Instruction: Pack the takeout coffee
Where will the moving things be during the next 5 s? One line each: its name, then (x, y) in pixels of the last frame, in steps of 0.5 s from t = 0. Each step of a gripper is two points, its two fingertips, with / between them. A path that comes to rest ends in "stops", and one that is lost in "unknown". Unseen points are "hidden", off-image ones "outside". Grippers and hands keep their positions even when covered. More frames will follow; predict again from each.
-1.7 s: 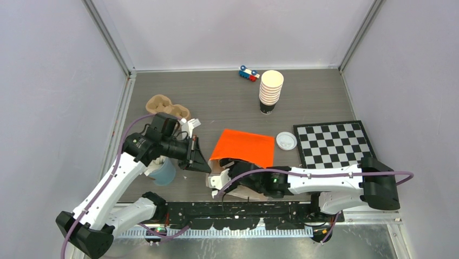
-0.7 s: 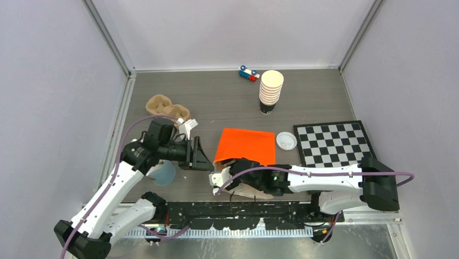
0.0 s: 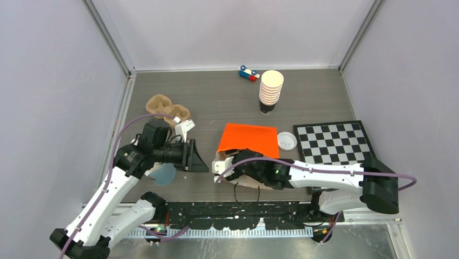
robot's left gripper: (205, 168)/(209, 169) (209, 166)/(215, 167) (211, 163)/(217, 163) (216, 160)/(216, 160) (217, 158)/(217, 158) stops
robot's right gripper: (234, 159)/(234, 143) (235, 159)/(235, 142) (235, 159)/(235, 142) (235, 159)/(235, 142) (237, 158)/(236, 142) (238, 157)/(236, 141) (239, 157)/(236, 142) (241, 157)/(239, 141) (241, 156)/(240, 140) (240, 153)/(239, 136) (239, 151)/(239, 134)

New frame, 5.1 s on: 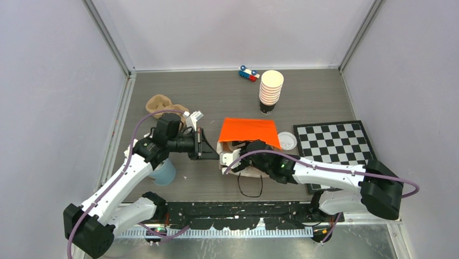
orange paper bag: (250, 147) (250, 148) (250, 149) (250, 148) (250, 147) (249, 146) (249, 144) (249, 143) (248, 141) (247, 140) (245, 136)
robot's left gripper: (220, 157)/(220, 157) (219, 155)/(219, 155) (219, 156)/(219, 156) (219, 156)/(219, 156) (219, 156)/(219, 155) (219, 156)/(219, 156) (219, 155)/(219, 155) (220, 152)/(220, 152) (220, 150)/(220, 150) (221, 147)/(221, 147) (222, 143)/(222, 143)
robot's right gripper: (239, 151)/(239, 134) (242, 153)/(242, 136) (243, 154)/(243, 137) (243, 154)/(243, 137) (242, 152)/(242, 136) (241, 151)/(241, 135) (241, 151)/(242, 134) (241, 151)/(243, 133) (240, 147)/(245, 129) (239, 140)/(248, 122) (240, 125)/(255, 109)

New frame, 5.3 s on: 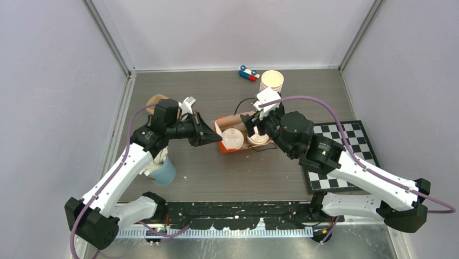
orange paper bag: (245, 133) (244, 130) (243, 124) (243, 122) stops
coffee cup with white lid: (232, 138) (231, 136) (231, 132) (231, 129) stops
coffee cup with white lid: (258, 135) (257, 131) (255, 125) (253, 121) stops
robot's left gripper: (221, 138)/(221, 138) (219, 131)/(219, 131) (219, 128)/(219, 128) (215, 119)/(216, 118) (202, 114)/(215, 101) (159, 130)/(182, 122) (151, 149)/(165, 143) (153, 145)/(163, 140) (159, 141)/(160, 140) (159, 143)/(161, 142) (156, 145)/(160, 144)
robot's right gripper: (241, 115)/(260, 101) (249, 105)/(271, 96) (257, 98)/(281, 93) (261, 99)/(284, 94) (258, 103)/(283, 99) (264, 106)/(290, 101) (264, 111)/(289, 105) (267, 111)/(292, 106) (266, 111)/(291, 105) stops

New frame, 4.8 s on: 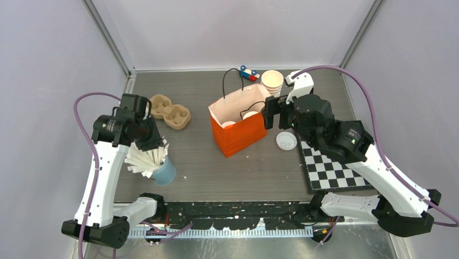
white wrapped straw: (153, 155) (153, 155) (153, 155) (153, 138) (169, 98) (209, 70) (230, 80) (233, 108) (232, 118) stops
robot's left gripper: (158, 146)/(162, 144) (157, 144)/(160, 142) (158, 145)/(161, 144) (149, 129)/(149, 129) (152, 91)/(152, 91) (185, 54)/(185, 54) (212, 74)/(212, 74) (211, 99)/(217, 91) (161, 118)/(181, 106) (150, 142)/(166, 134) (140, 144)/(150, 136)
robot's right gripper: (263, 111)/(288, 104) (263, 110)/(288, 104) (264, 110)/(288, 104) (264, 110)/(289, 103) (268, 101)/(294, 96) (277, 99)/(304, 95) (277, 99)/(304, 95) (280, 99)/(306, 95) (276, 100)/(302, 96) (274, 102)/(300, 98) (275, 105)/(301, 101)

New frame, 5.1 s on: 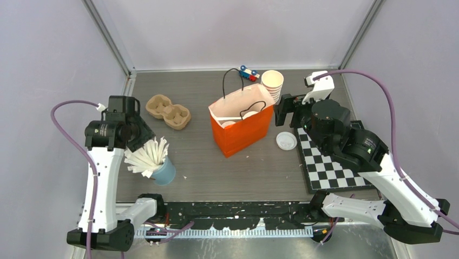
white wrapped straw: (155, 153) (155, 153) (155, 152) (151, 131) (179, 94) (216, 52) (236, 82) (247, 103) (242, 109) stops
robot's left gripper: (143, 144)/(151, 137) (149, 143)/(154, 139) (149, 138)/(149, 138) (143, 117)/(143, 116) (165, 59)/(165, 58) (188, 37)/(188, 37) (218, 66)/(218, 66) (233, 97)/(235, 95) (202, 90)/(220, 84) (175, 111)/(195, 110) (174, 115)/(195, 115)
robot's right gripper: (275, 105)/(300, 101) (275, 107)/(300, 103) (275, 107)/(300, 103) (271, 107)/(296, 102) (273, 100)/(299, 96) (279, 98)/(305, 95) (288, 98)/(314, 98) (289, 100)/(316, 99) (276, 107)/(302, 105) (279, 113)/(306, 115) (281, 115)/(306, 119)

